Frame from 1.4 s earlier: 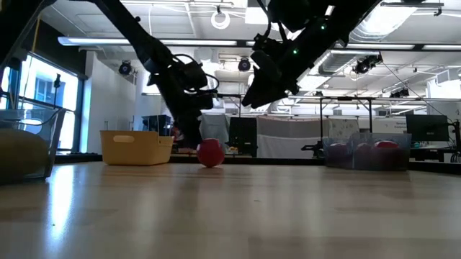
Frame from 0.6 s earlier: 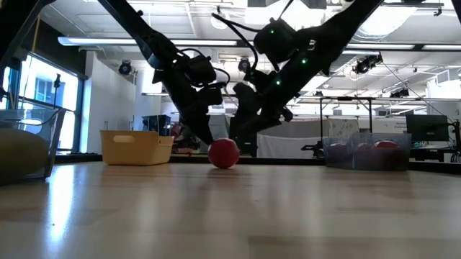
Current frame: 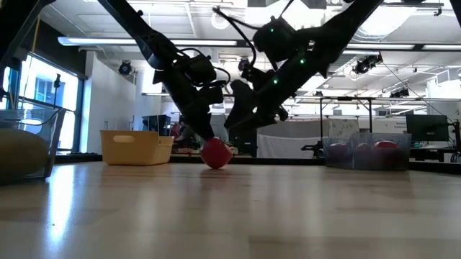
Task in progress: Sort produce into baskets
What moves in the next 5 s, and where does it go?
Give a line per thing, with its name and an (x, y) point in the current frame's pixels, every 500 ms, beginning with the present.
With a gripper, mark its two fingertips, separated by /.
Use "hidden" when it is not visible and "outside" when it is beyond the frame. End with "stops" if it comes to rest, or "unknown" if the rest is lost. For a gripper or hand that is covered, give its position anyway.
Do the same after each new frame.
red tomato: (215, 153) (214, 154) (213, 154) (212, 154) (212, 153) (226, 154) (227, 154) (229, 154) (235, 142) (292, 116) (335, 113)
robot's left gripper: (215, 144)/(215, 144) (214, 143)/(214, 143) (214, 143)/(214, 143) (214, 143)/(214, 143) (215, 136)/(215, 136) (213, 127)/(213, 127) (209, 136)/(209, 136) (210, 136)/(210, 136) (210, 136)/(210, 136) (212, 126)/(212, 126) (207, 112)/(207, 112)
robot's right gripper: (226, 127)/(242, 131) (214, 140)/(229, 143) (213, 138)/(224, 140) (216, 143)/(218, 143) (219, 138)/(219, 138) (241, 107)/(241, 107) (226, 125)/(236, 126) (218, 149)/(235, 147) (221, 155)/(234, 153) (279, 109)/(291, 108) (345, 129)/(362, 127)

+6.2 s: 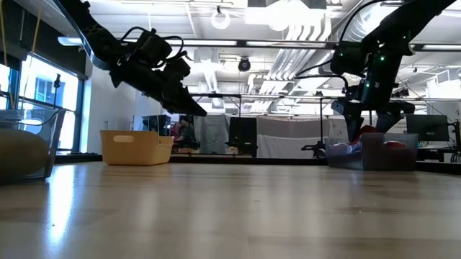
red tomato: (367, 138) (369, 147) (369, 149) stops
robot's left gripper: (206, 113)/(206, 113) (205, 115)/(205, 115) (205, 115)/(205, 115) (206, 112)/(206, 112) (205, 111)/(205, 111) (213, 101)/(213, 101) (215, 87)/(215, 87) (210, 76)/(210, 76) (211, 75)/(211, 75) (183, 84)/(183, 84) (156, 86)/(156, 86)
robot's right gripper: (352, 142)/(374, 140) (352, 143)/(374, 141) (349, 136)/(369, 134) (325, 137)/(327, 137) (323, 136)/(323, 136) (282, 121)/(282, 121) (291, 98)/(291, 98) (322, 92)/(322, 92) (335, 89)/(335, 89) (342, 84)/(342, 84) (352, 83)/(352, 83)

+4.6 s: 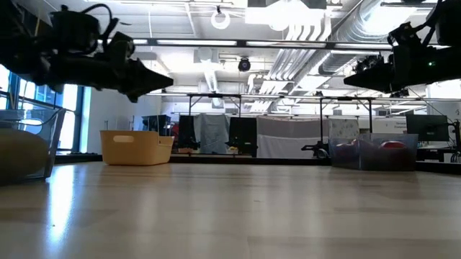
robot's left gripper: (176, 82)/(176, 82) (153, 86)/(153, 86) (141, 85)/(141, 85) (125, 74)/(125, 74) (127, 80)/(127, 80) (128, 97)/(128, 97) stops
robot's right gripper: (344, 83)/(344, 83) (352, 85)/(352, 85) (353, 87)/(353, 87) (352, 81)/(352, 81) (350, 86)/(350, 86) stops

